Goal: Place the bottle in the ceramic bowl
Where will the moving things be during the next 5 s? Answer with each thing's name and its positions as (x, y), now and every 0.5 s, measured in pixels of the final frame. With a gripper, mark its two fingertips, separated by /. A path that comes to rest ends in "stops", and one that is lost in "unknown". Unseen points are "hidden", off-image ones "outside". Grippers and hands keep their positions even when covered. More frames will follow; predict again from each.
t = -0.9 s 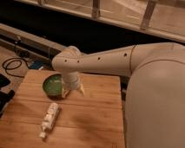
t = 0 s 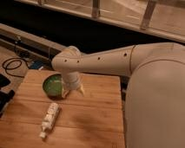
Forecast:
robot's right gripper: (66, 97)/(84, 96) (66, 97)/(84, 96) (66, 97)/(84, 96) (62, 99)/(80, 97) (38, 114)/(58, 109) (37, 118)/(56, 112) (32, 119)/(51, 112) (33, 119)/(51, 113) (37, 113)/(55, 107) (44, 111)/(61, 106) (46, 114)/(62, 110)

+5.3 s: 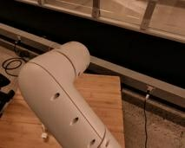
clear plastic bottle with white label: (48, 119) (47, 118) (46, 116) (37, 104) (31, 96) (34, 94) (40, 88) (43, 82) (43, 79) (46, 78) (49, 77)
robot's right gripper: (45, 117)/(61, 113) (48, 116)/(55, 114) (48, 111)/(49, 111) (39, 98)/(40, 98) (31, 91)/(32, 90) (33, 92)/(34, 91) (40, 83)/(41, 83) (44, 76)/(45, 76) (42, 74)/(44, 74) (39, 75)/(48, 74) (40, 71)/(59, 70)

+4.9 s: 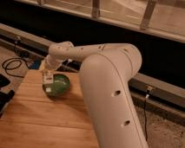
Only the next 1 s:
clear plastic bottle with white label: (48, 76) (53, 78) (57, 79)
robot's right gripper: (38, 72)/(56, 71) (49, 70)/(67, 71) (48, 71)/(66, 71)

